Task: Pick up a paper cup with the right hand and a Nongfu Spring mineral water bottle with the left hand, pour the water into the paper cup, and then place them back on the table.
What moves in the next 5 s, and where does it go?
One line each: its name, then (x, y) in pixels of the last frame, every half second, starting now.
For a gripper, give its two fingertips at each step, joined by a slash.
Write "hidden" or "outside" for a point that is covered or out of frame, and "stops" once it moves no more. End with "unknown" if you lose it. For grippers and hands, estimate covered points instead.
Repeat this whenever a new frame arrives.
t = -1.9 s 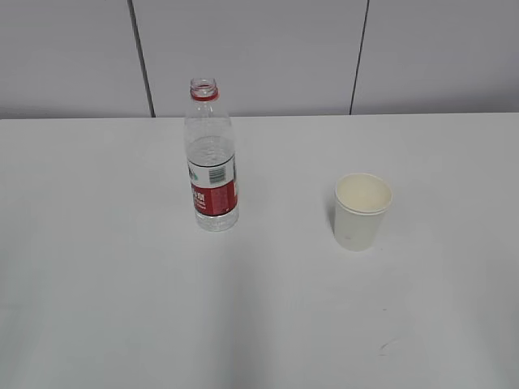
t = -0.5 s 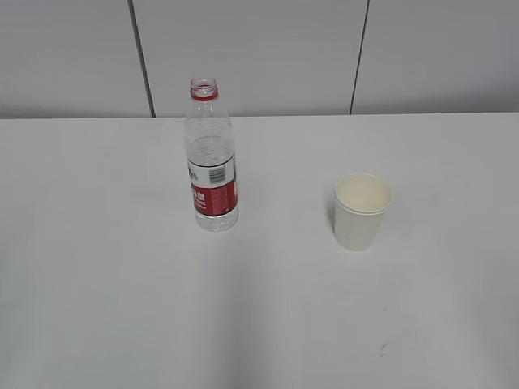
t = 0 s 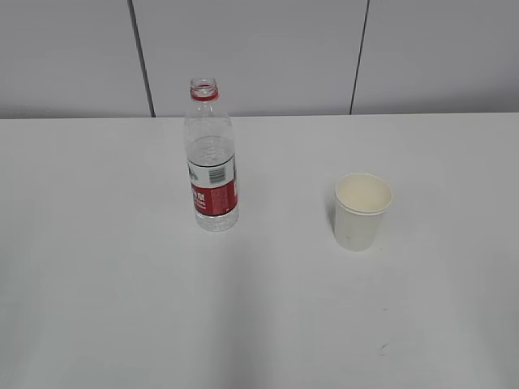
robot's left gripper: outside outside outside outside outside outside outside (1, 162)/(36, 174) (49, 221)/(78, 233) (63, 224)/(91, 236) (60, 223)/(94, 238)
robot's right gripper: outside outside outside outside outside (515, 181)/outside (454, 177)/(502, 160) (418, 201)/(459, 184) (400, 244)/(435, 228) (387, 244)/(421, 227) (359, 246)/(390, 225)

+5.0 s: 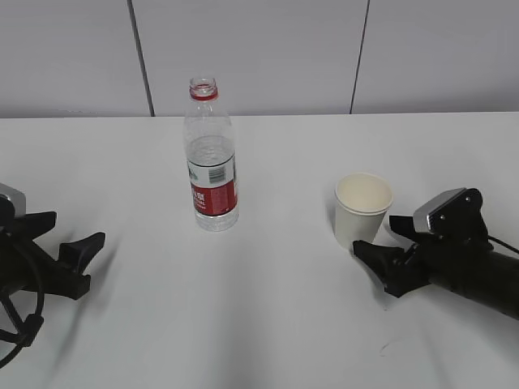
clear water bottle with red label: (212, 160) (212, 160) (212, 160) (212, 160) (212, 159) (212, 158) (212, 156) (210, 154) (209, 153) (209, 150) (207, 138)
white paper cup: (361, 211) (361, 208) (361, 206) (360, 207) (359, 207) (359, 207) (355, 209) (352, 188) (329, 196) (312, 200) (311, 198)
robot's left gripper: (60, 223)/(94, 238) (60, 222)/(94, 238) (63, 222)/(97, 236) (110, 188)/(138, 204) (170, 164)/(194, 183) (193, 169)/(218, 189) (200, 167)/(225, 184) (202, 167)/(223, 182) (205, 170)/(219, 179) (204, 167)/(217, 177) (198, 146)/(211, 160)
robot's right gripper: (359, 246)/(390, 225) (346, 230)/(373, 206) (344, 222)/(367, 201) (345, 221)/(364, 202) (345, 220)/(364, 202) (345, 221)/(364, 202) (342, 222)/(360, 202) (339, 202)/(357, 184) (312, 213)/(327, 191) (300, 215)/(315, 192) (300, 215)/(315, 192)

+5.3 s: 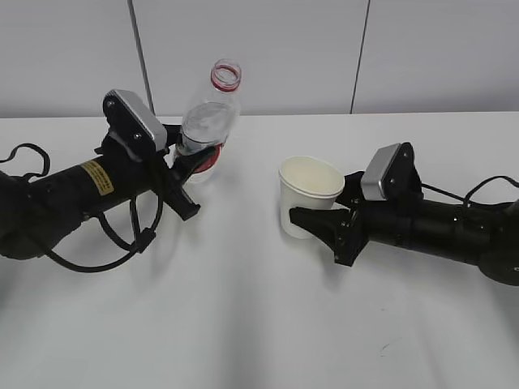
white paper cup: (310, 197) (288, 192) (280, 195) (271, 203) (270, 205) (269, 209) (269, 212) (268, 216) stops
robot's left gripper: (197, 134)/(209, 149) (196, 136)/(207, 153) (190, 130)/(200, 148) (190, 125)/(198, 144) (186, 121)/(193, 140) (185, 119)/(190, 138) (184, 117)/(188, 136) stops
robot's right gripper: (297, 212)/(312, 189) (277, 204)/(292, 182) (269, 212)/(284, 190) (262, 218)/(277, 195) (261, 222)/(274, 198) (260, 223)/(274, 199) (261, 229)/(274, 204) (261, 230)/(274, 206) stops

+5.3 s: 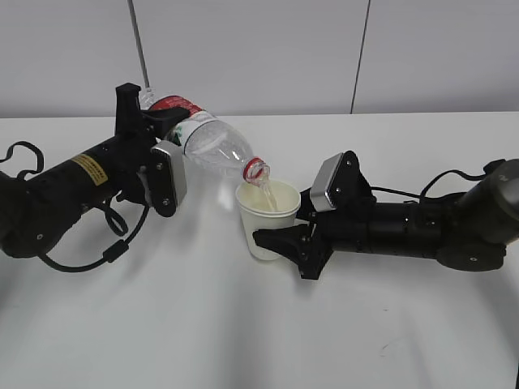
clear water bottle with red label: (201, 135) (201, 134) (201, 135) (200, 141) (191, 145) (181, 131) (179, 146) (180, 171) (163, 177) (146, 184) (136, 188)
white paper cup: (268, 219) (268, 219) (268, 218) (267, 215) (268, 208) (280, 187) (314, 151) (336, 142) (338, 152) (341, 162) (342, 169)
robot's left gripper: (185, 116)/(187, 134) (185, 115)/(187, 134) (185, 115)/(187, 134) (183, 126)/(186, 145) (171, 138)/(179, 156) (168, 135)/(183, 148) (173, 168)/(188, 177) (187, 188)/(200, 199) (189, 189)/(207, 206) (177, 191)/(199, 211) (111, 198)/(138, 215)
robot's right gripper: (260, 233)/(273, 209) (260, 233)/(273, 209) (260, 233)/(273, 209) (259, 229)/(272, 204) (259, 226)/(272, 200) (269, 197)/(287, 176) (306, 156)/(330, 144) (329, 160)/(355, 151) (324, 178)/(357, 167) (334, 194)/(370, 182) (373, 207)/(413, 200)

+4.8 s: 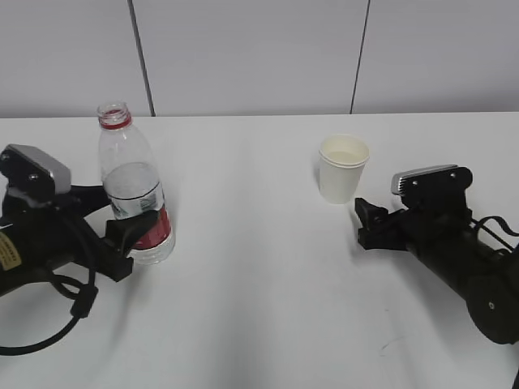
robot's left gripper: (122, 197)/(149, 215) (95, 219)/(124, 235) (32, 239)/(68, 248) (33, 225)/(68, 232) (7, 226)/(44, 232) outside/(20, 232) outside outside outside outside outside
robot's right gripper: (361, 205)/(400, 196) (375, 211)/(415, 204) (415, 193)/(459, 193) (431, 179)/(476, 183) (404, 204)/(445, 202) (431, 214)/(472, 203) (451, 198)/(493, 186) (469, 167)/(514, 155) (488, 126)/outside outside outside

